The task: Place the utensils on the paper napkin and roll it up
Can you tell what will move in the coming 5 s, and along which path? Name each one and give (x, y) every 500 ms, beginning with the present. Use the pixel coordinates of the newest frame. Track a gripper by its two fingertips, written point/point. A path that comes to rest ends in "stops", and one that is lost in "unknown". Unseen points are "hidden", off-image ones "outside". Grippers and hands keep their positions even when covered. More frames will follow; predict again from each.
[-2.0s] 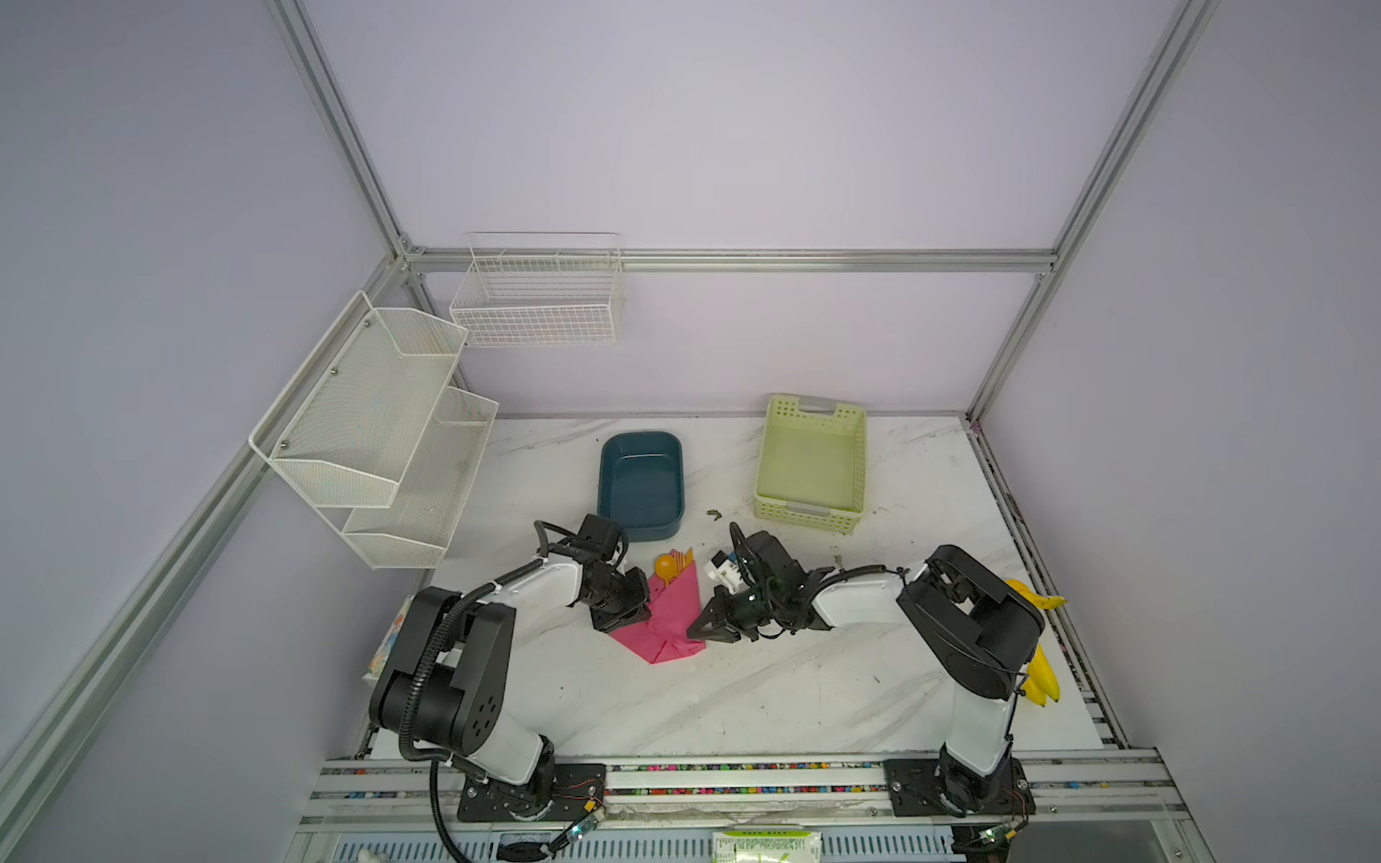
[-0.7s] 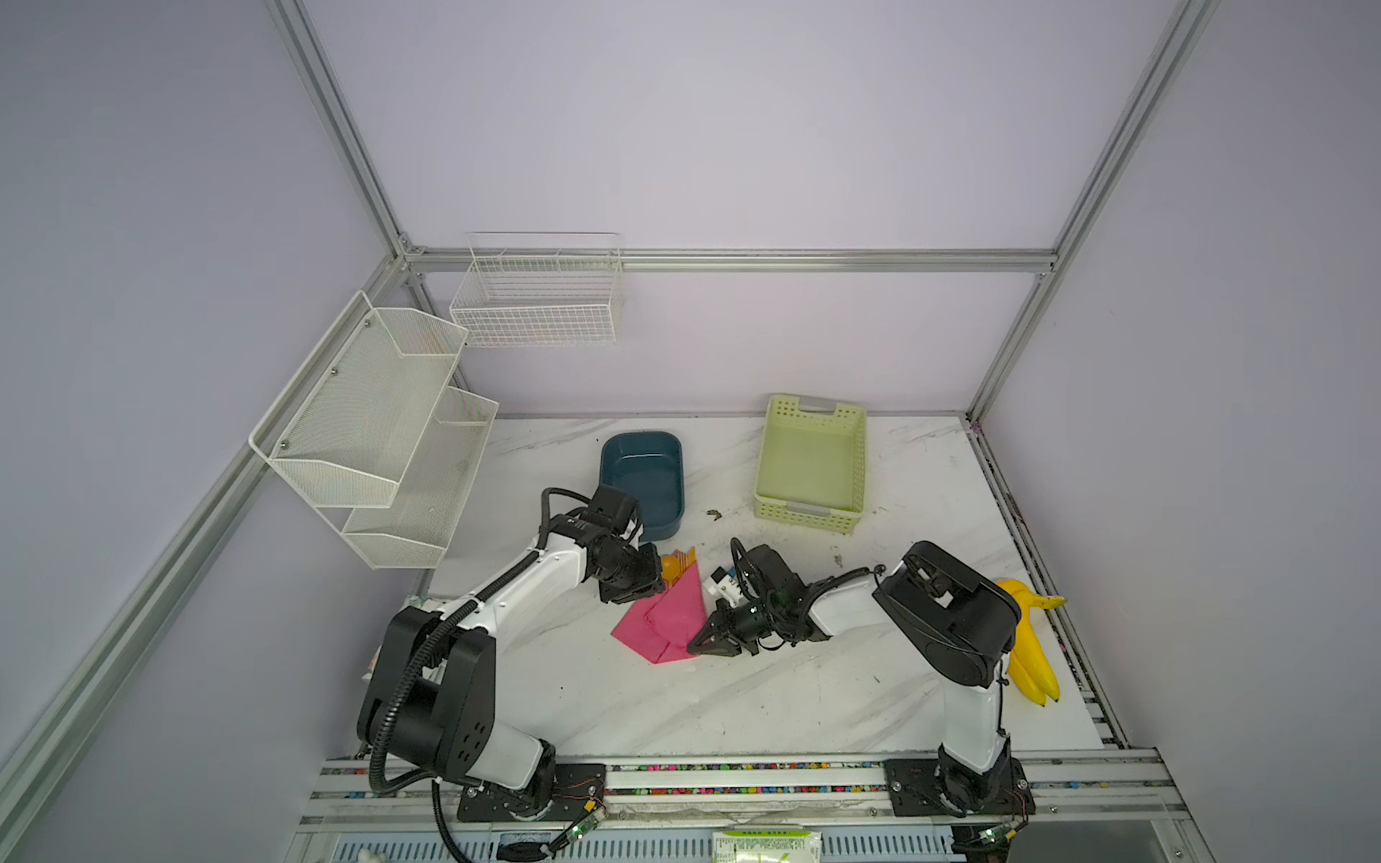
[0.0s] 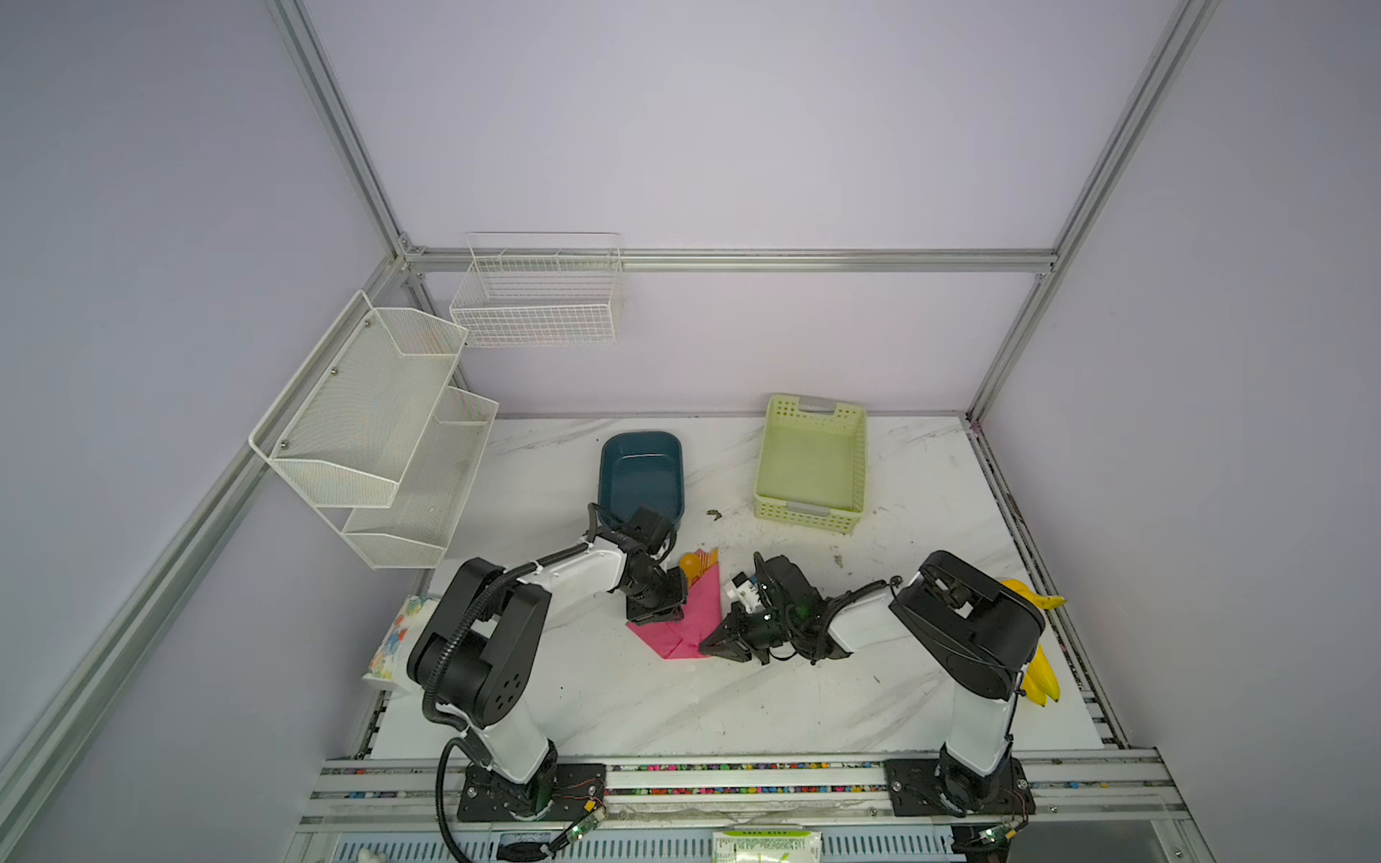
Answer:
robot's left gripper: (682, 617)/(683, 617) (690, 617)/(690, 617) (690, 616)/(690, 616) (690, 616)/(690, 616) (691, 616)/(691, 616) (690, 615)/(691, 615) (648, 595)/(656, 591) (636, 622)/(653, 612) (656, 605)/(672, 595) (657, 611)/(670, 603) (665, 606)/(667, 605)
robot's right gripper: (703, 648)/(704, 649) (707, 642)/(709, 644) (691, 588)/(692, 589) (693, 591)/(694, 592) stops

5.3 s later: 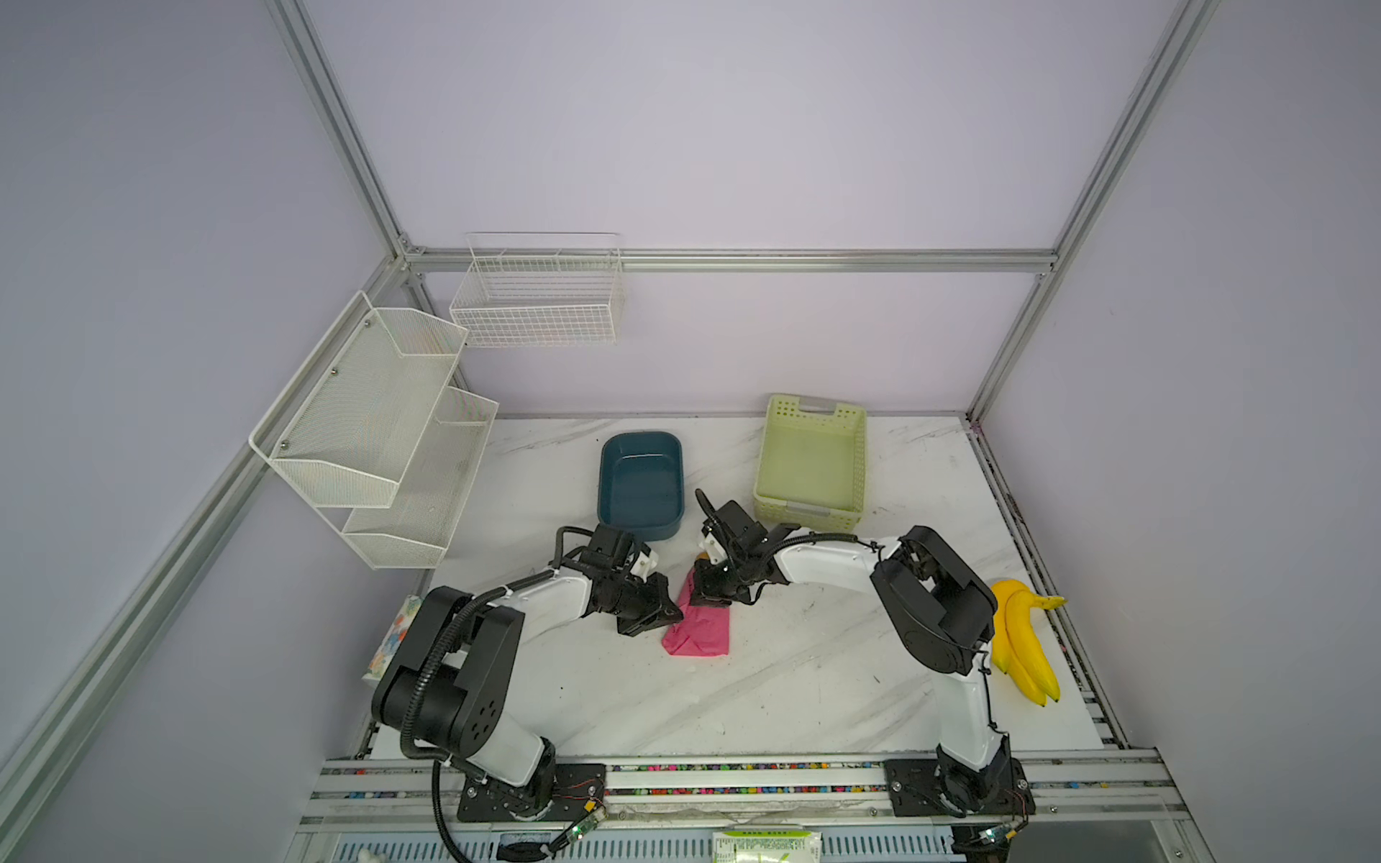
robot's left gripper: (682, 618)/(683, 617) (692, 623)/(693, 622) (693, 622)/(694, 622) (692, 622)/(693, 622) (696, 606)/(697, 606) (722, 599)/(723, 598) (725, 614)/(726, 613) (725, 614)/(726, 613) (733, 609)/(734, 609) (747, 613)/(747, 613) (743, 618)/(744, 618)
robot's right gripper: (692, 602)/(693, 602) (693, 602)/(694, 602) (705, 631)/(706, 631) (708, 649)/(709, 649) (709, 649)/(710, 649) (709, 649)/(710, 649) (714, 646)/(715, 646) (726, 646)/(727, 646) (726, 647)/(726, 647) (726, 647)/(726, 647) (737, 644)/(738, 645)

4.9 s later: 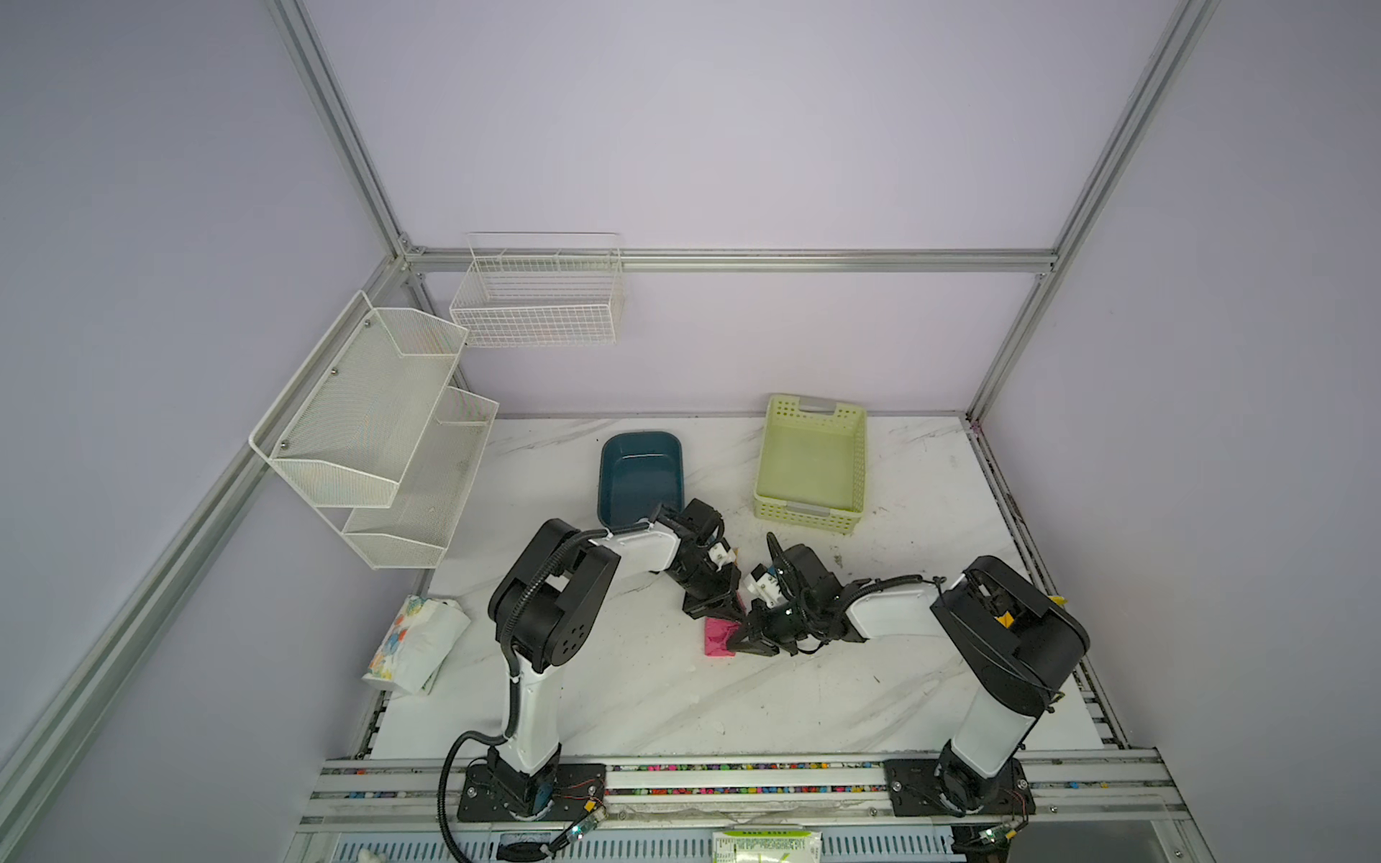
robot's left gripper: (744, 619)/(744, 618) (744, 604)/(745, 604) (739, 586)/(740, 586) (739, 584)/(740, 583) (739, 583)/(739, 583) (738, 583)/(739, 583) (737, 582)/(737, 582) (740, 584)/(740, 584) (750, 573)/(751, 573) stops
robot's right gripper: (730, 646)/(731, 646) (751, 636)/(752, 636) (746, 631)/(747, 631) (734, 623)/(735, 623) (733, 626)/(734, 627) (728, 610)/(729, 611) (730, 617)/(731, 618) (729, 620)/(730, 621) (728, 622)/(728, 622) (728, 621)/(729, 622) (750, 624)/(752, 626)

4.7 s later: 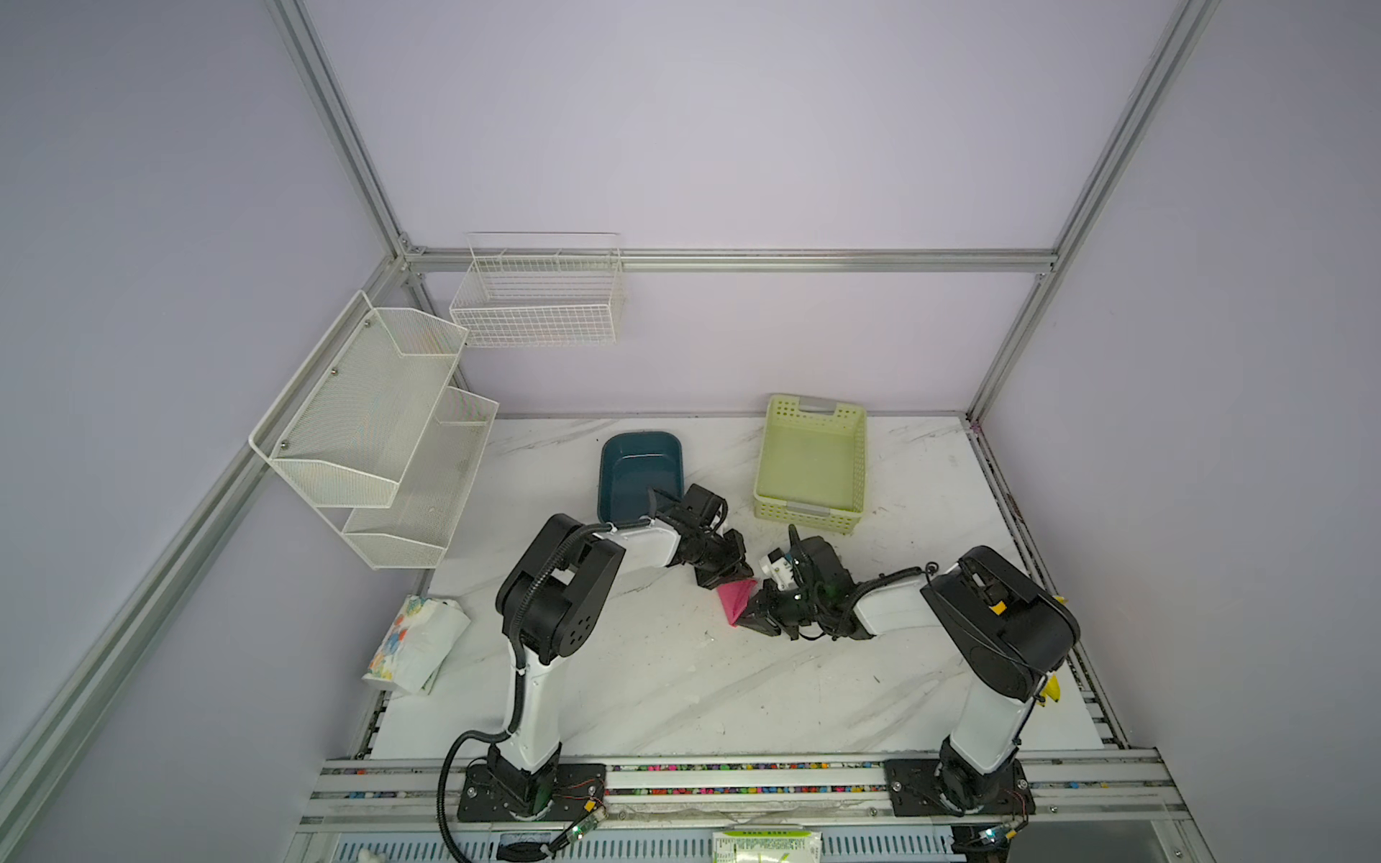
robot's left gripper: (751, 573)/(751, 573) (751, 568)/(751, 568) (751, 566)/(752, 566) (751, 567)/(752, 566) (750, 567)/(757, 563) (729, 549)/(747, 544) (736, 563)/(743, 560) (745, 593)/(747, 592) (745, 595)/(747, 594) (745, 594)/(747, 593) (730, 567)/(734, 566)
robot's right gripper: (734, 621)/(735, 622) (753, 609)/(757, 612) (738, 595)/(742, 597) (750, 600)/(754, 602) (753, 603)/(756, 604) (755, 606)/(756, 607) (770, 625)/(771, 625) (770, 625)/(771, 626) (761, 602)/(764, 603) stops

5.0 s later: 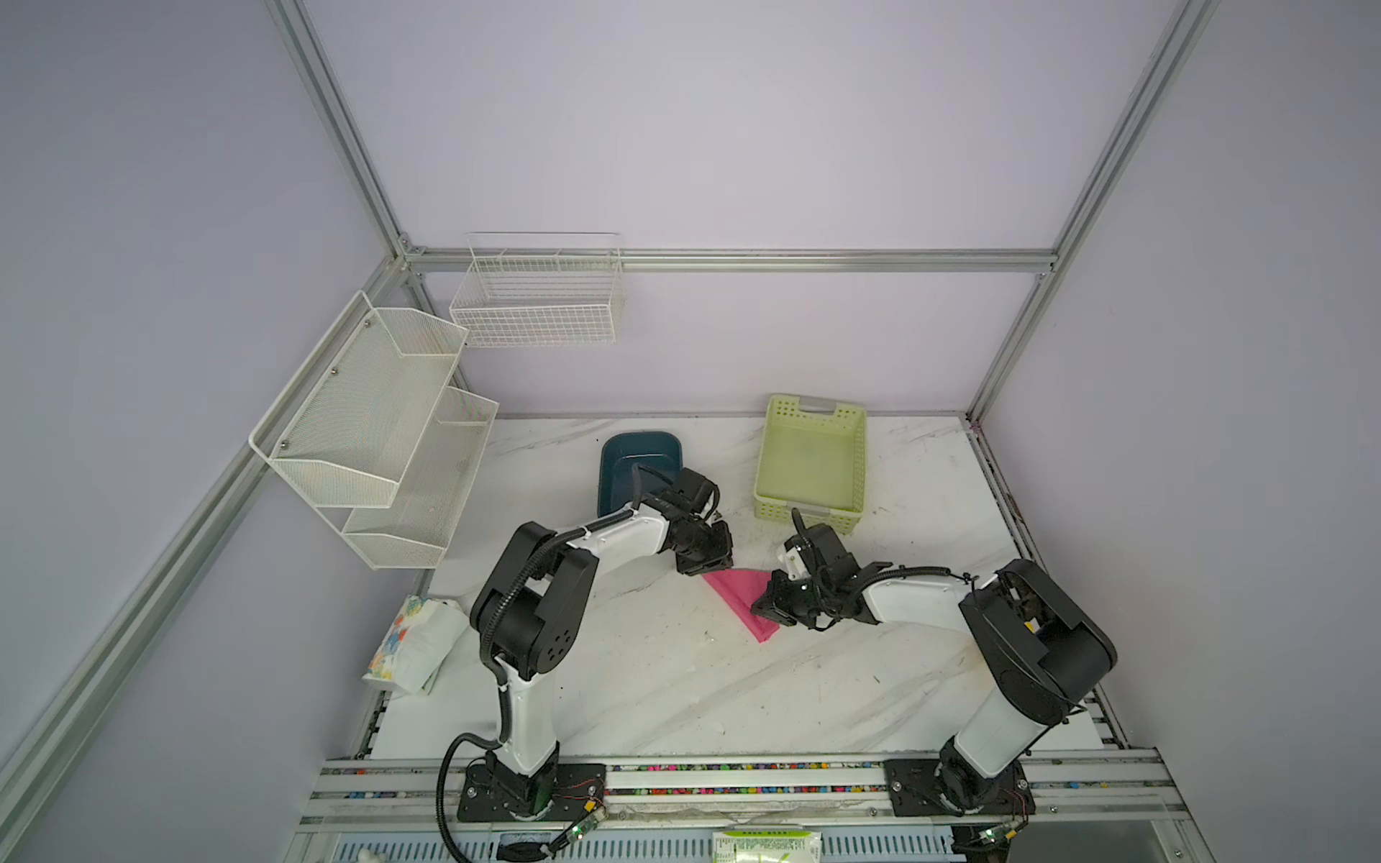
pink paper napkin: (747, 595) (748, 596) (748, 597) (749, 598) (751, 598) (751, 598) (750, 598) (746, 598) (746, 584) (755, 555) (777, 512)
orange plastic spoon: hidden hidden hidden (734, 589) (734, 589) (734, 589) (734, 589) (731, 587) (734, 569) (746, 538) (766, 499)
orange plastic fork: hidden hidden hidden (736, 587) (736, 587) (736, 587) (736, 587) (733, 586) (736, 569) (748, 538) (768, 499)
orange plastic knife: hidden hidden hidden (740, 587) (740, 587) (740, 587) (740, 587) (737, 585) (738, 567) (751, 536) (775, 493)
robot's left gripper: (730, 566)/(734, 564) (731, 574)/(734, 573) (727, 553)/(740, 548) (710, 607)/(724, 598) (722, 604)/(734, 594) (731, 599)/(741, 588) (734, 597)/(740, 591) (730, 594)/(732, 593) (725, 584)/(726, 584) (741, 545)/(743, 545) (764, 506)/(765, 507)
robot's right gripper: (754, 609)/(756, 611) (754, 610)/(756, 611) (763, 619)/(763, 619) (761, 618)/(762, 619) (760, 618)/(761, 618) (760, 618)/(761, 618) (760, 617)/(761, 618) (766, 605)/(768, 606) (781, 568)/(784, 570) (784, 514)/(788, 514) (798, 508)/(813, 481)

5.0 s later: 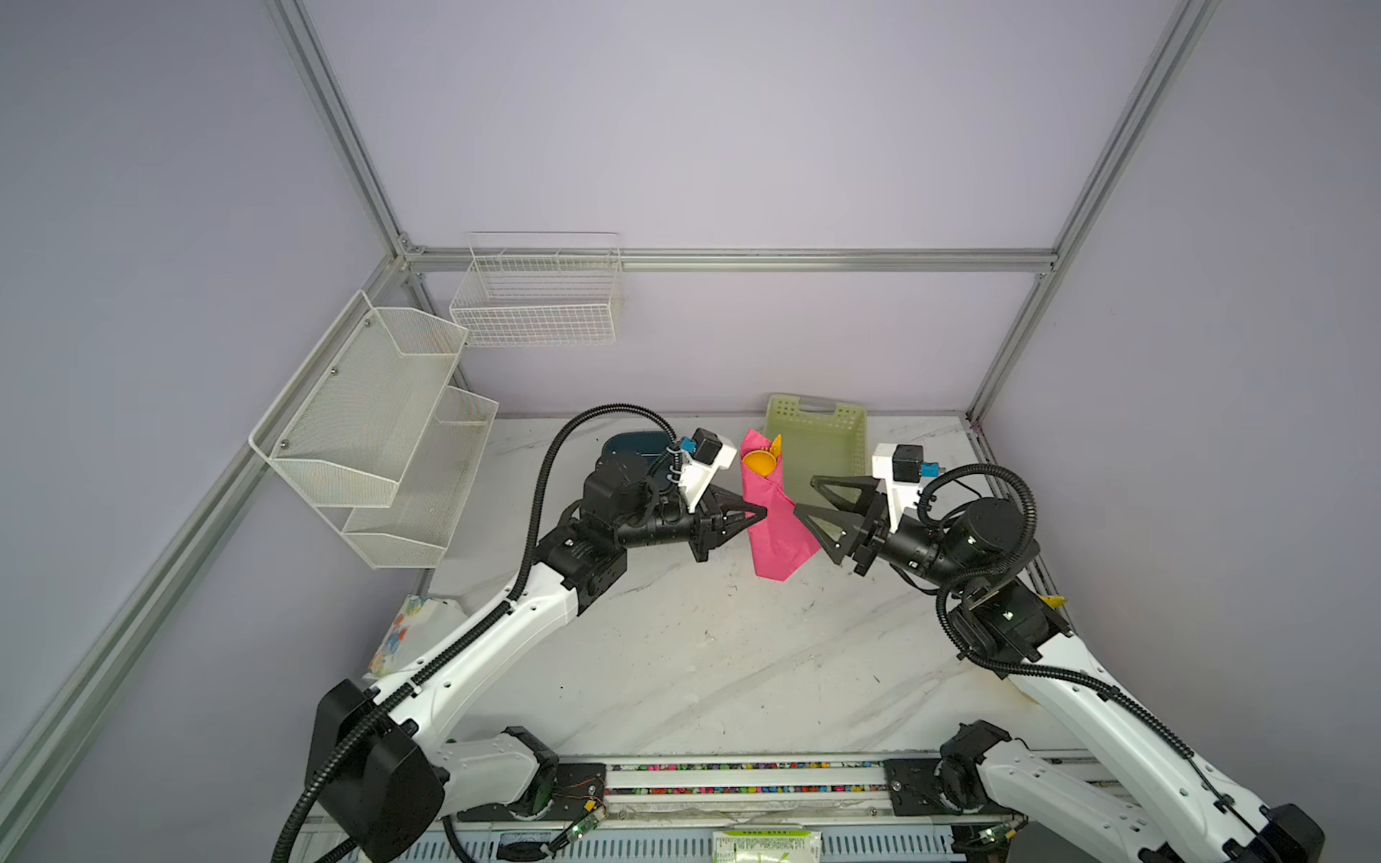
pink paper napkin: (777, 513) (783, 491) (788, 476) (790, 472) stops
orange plastic spoon: (766, 501) (770, 479) (773, 463) stops
orange plastic fork: (768, 501) (772, 479) (775, 463) (777, 460) stops
orange plastic knife: (775, 494) (780, 471) (784, 455) stops
robot's left gripper: (763, 509)/(764, 510) (772, 473)/(773, 475) (773, 470)/(774, 472) (774, 471)/(774, 472) (774, 457)/(777, 472) (792, 448)/(792, 463) (800, 454)/(799, 469) stops
robot's right gripper: (797, 507)/(813, 482) (795, 528)/(812, 479) (789, 509)/(796, 481) (793, 504)/(795, 493) (803, 500)/(803, 495) (808, 496)/(807, 491) (804, 495)/(804, 490) (800, 496)/(800, 491) (802, 501)/(803, 485) (816, 489)/(817, 487) (819, 480)/(820, 479)

